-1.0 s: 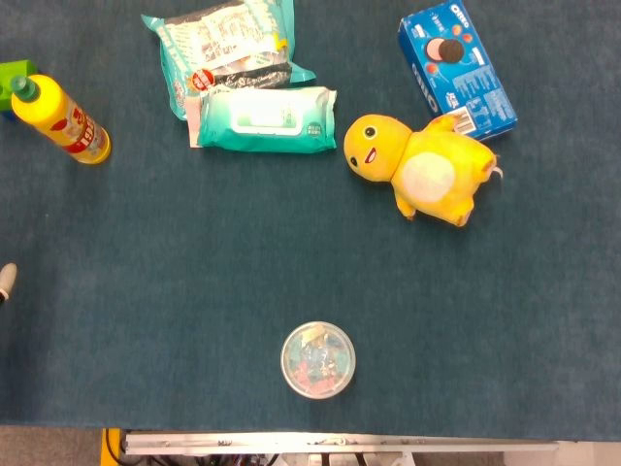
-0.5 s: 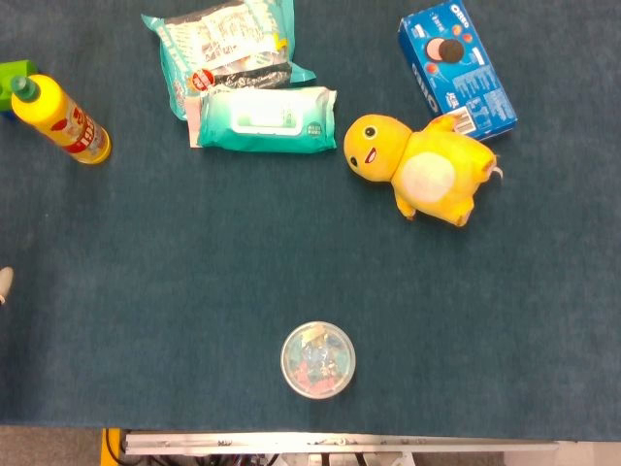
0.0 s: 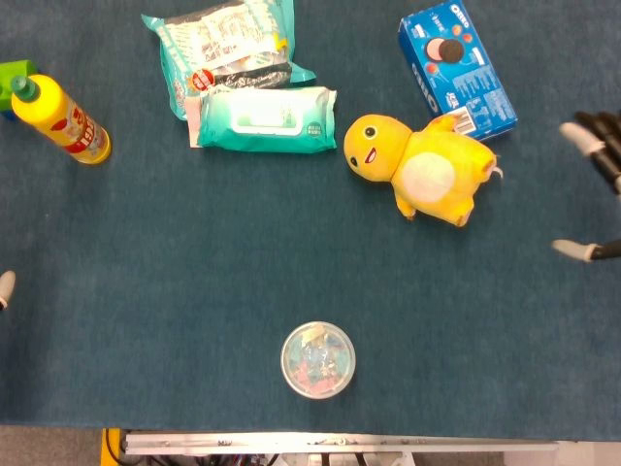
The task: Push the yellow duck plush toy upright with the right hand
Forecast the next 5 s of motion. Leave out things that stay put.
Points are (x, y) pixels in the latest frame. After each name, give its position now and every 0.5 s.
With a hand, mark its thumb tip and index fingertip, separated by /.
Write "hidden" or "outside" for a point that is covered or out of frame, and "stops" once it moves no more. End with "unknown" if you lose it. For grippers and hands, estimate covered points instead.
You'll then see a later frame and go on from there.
yellow duck plush toy: (423, 167) (423, 167) (423, 167) (423, 167) (425, 168) (424, 167) (427, 166) (424, 166) (430, 163) (425, 165) (433, 158)
right robot hand: (555, 245)/(563, 127) (469, 241)/(453, 141) (422, 245)/(391, 154) (404, 242)/(368, 158) (408, 251)/(370, 170) (424, 256)/(385, 172) (441, 249)/(404, 166) (437, 255)/(398, 171) (448, 252)/(409, 171) (444, 257)/(404, 175) (453, 249)/(413, 169)

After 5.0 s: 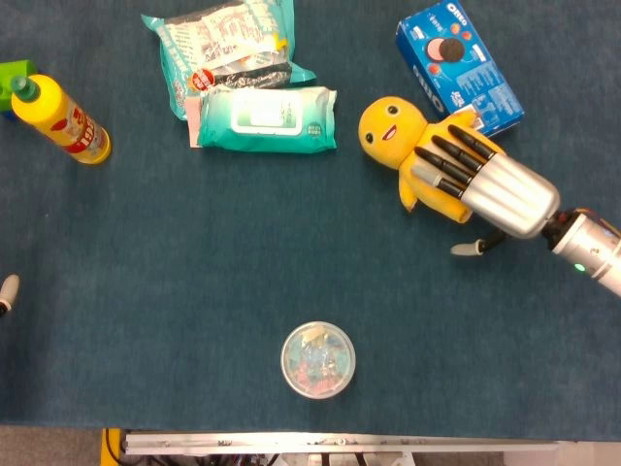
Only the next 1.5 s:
yellow duck plush toy: (433, 158) (422, 167) stops
left robot hand: (14, 278)/(0, 205) (15, 275)/(0, 202) (19, 272)/(4, 199) (25, 271)/(11, 197)
right robot hand: (453, 249)/(413, 169) (492, 222)/(459, 137) (545, 195)/(517, 107) outside

